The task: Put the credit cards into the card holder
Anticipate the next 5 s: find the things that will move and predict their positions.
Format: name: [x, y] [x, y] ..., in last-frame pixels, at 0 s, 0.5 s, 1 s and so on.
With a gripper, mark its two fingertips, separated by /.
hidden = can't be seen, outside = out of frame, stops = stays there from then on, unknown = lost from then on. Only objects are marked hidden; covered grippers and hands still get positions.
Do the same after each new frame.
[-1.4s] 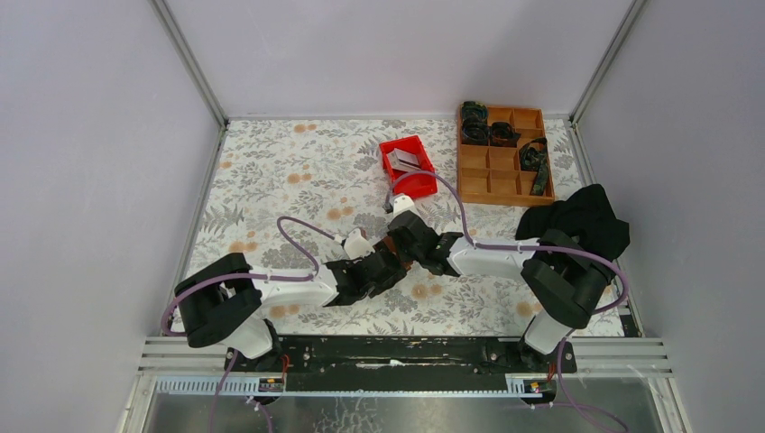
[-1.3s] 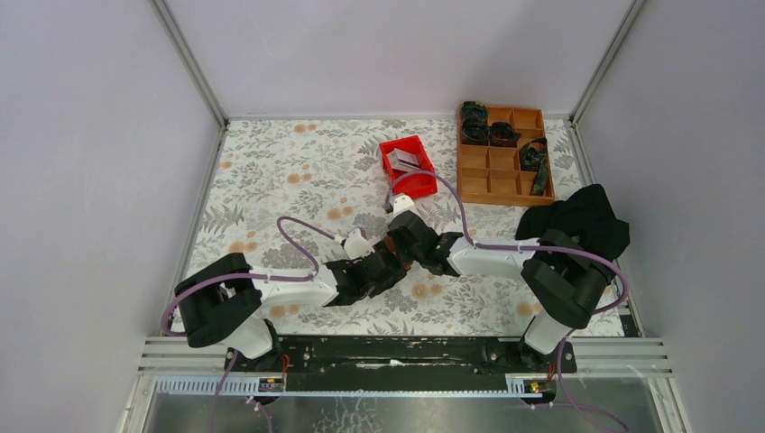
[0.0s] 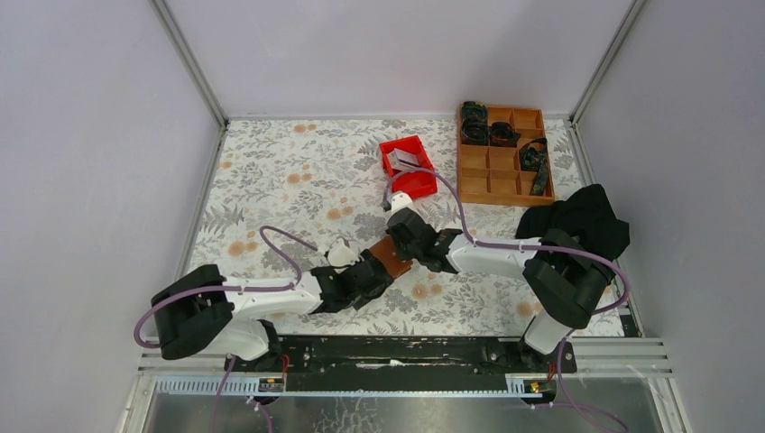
robot's left gripper: [370, 293]/[389, 279] [368, 288]/[388, 272] [369, 283]/[389, 267] [371, 282]/[389, 268] [376, 281]/[387, 271] stops
robot's right gripper: [400, 243]/[400, 243] [399, 246]/[399, 246] [396, 248]/[396, 248] [396, 249]/[396, 249] [391, 245]/[391, 245] [389, 251]/[389, 251] stops

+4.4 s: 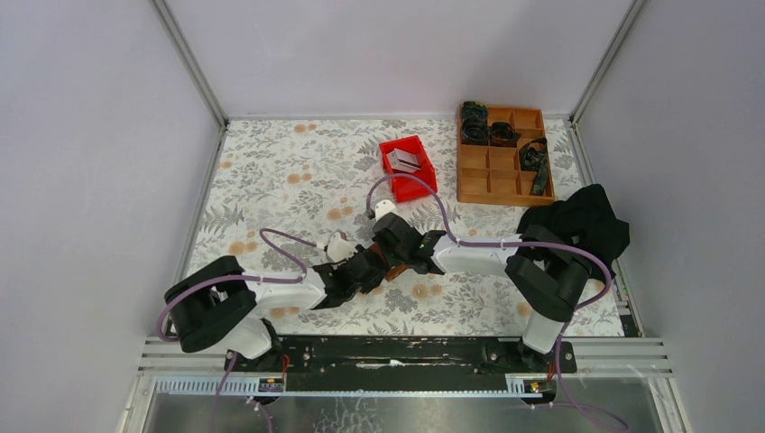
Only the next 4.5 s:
robot's left gripper: [378, 279]/[386, 272] [378, 279]/[386, 272] [378, 279]/[386, 272] [378, 279]/[386, 272] [378, 279]/[386, 272] [353, 290]/[372, 278] [333, 269]/[360, 254] [314, 243]/[345, 229] [302, 241]/[334, 228] unknown
robot's right gripper: [389, 251]/[389, 251] [388, 251]/[388, 251] [387, 251]/[387, 251] [386, 250]/[386, 250] [382, 248]/[382, 248] [384, 254]/[399, 247] [384, 225]/[405, 217] [445, 215]/[482, 212] [470, 223]/[508, 226] unknown

